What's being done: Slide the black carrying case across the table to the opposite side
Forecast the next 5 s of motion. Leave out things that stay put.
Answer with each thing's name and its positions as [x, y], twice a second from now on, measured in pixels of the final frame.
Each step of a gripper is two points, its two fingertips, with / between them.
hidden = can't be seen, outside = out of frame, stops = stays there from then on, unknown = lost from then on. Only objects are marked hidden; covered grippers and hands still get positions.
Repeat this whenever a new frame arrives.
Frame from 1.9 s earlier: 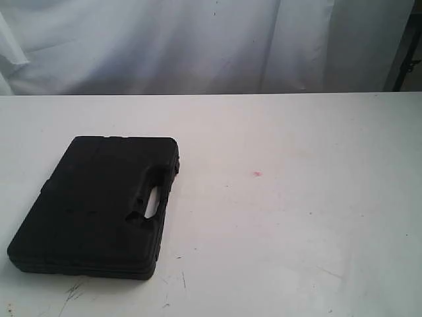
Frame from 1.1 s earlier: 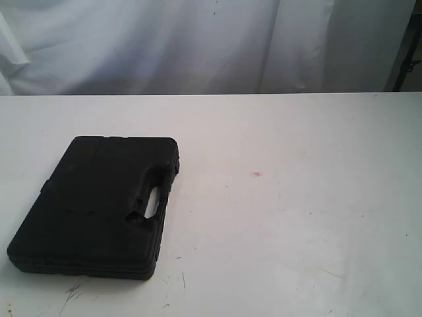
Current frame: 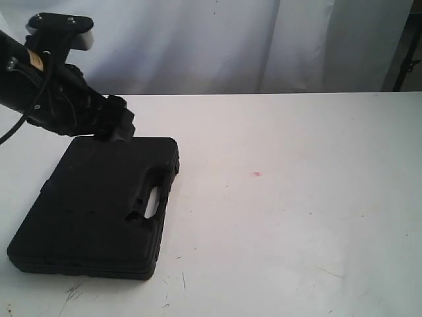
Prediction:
black carrying case: [100, 205] [100, 205] [100, 205] [100, 205] [102, 204] [107, 203] [112, 202] [128, 197] [152, 191] [176, 184] [175, 186]
robot's left gripper: [86, 125]/[132, 136] [131, 161]/[175, 161] [149, 181]/[190, 181] [153, 197]/[193, 198] [163, 210]/[202, 212] [168, 209]/[194, 211] [173, 210]/[183, 210] [190, 206]/[199, 205] [219, 192]/[228, 191] [237, 183]/[245, 181] [236, 185]/[244, 183]

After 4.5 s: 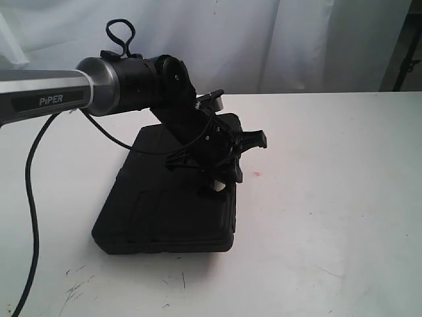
robot's left gripper: [237, 183]/[245, 181] [236, 185]/[244, 183] [236, 191]/[243, 189] [233, 192]/[265, 182] [233, 189]/[268, 180] [237, 165]/[273, 154] [232, 154]/[233, 153] [194, 143]/[194, 143] [96, 156]/[96, 156] outside outside

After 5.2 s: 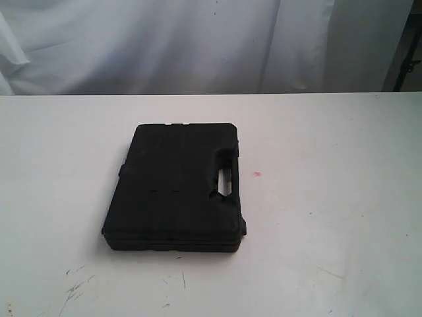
robot's right gripper: outside outside outside outside outside outside outside outside outside [362, 119]/[392, 124] [289, 113]/[318, 112]

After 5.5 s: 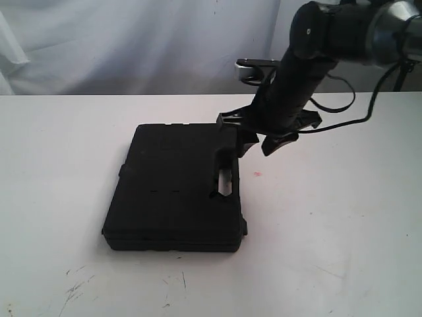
black carrying case: [177, 186] [177, 186] [177, 186] [177, 186] [178, 186] [186, 190] [198, 186] [207, 186] [222, 186] [244, 184] [256, 183]
robot's right gripper: [238, 153]/[264, 152] [227, 173]/[252, 171] [225, 188]/[249, 186] [223, 184]/[244, 183] [228, 187]/[237, 187] [238, 188]/[246, 188] [251, 174]/[259, 173] [258, 180]/[266, 179] [266, 172]/[274, 172] [292, 180]/[300, 180] [306, 176]/[314, 176]

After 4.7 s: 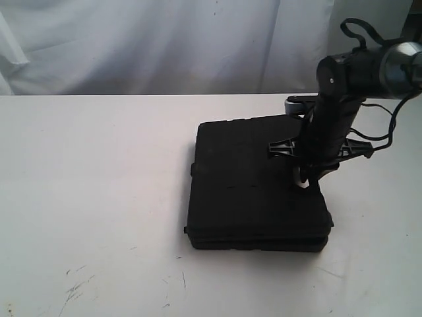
robot's right gripper: [304, 179]/[312, 179] [306, 176]/[314, 175] [299, 177]/[316, 176] [293, 162]/[318, 161] [330, 123]/[345, 122] [357, 149]/[357, 149] [371, 143]/[371, 143] [417, 115]/[417, 115] outside outside outside

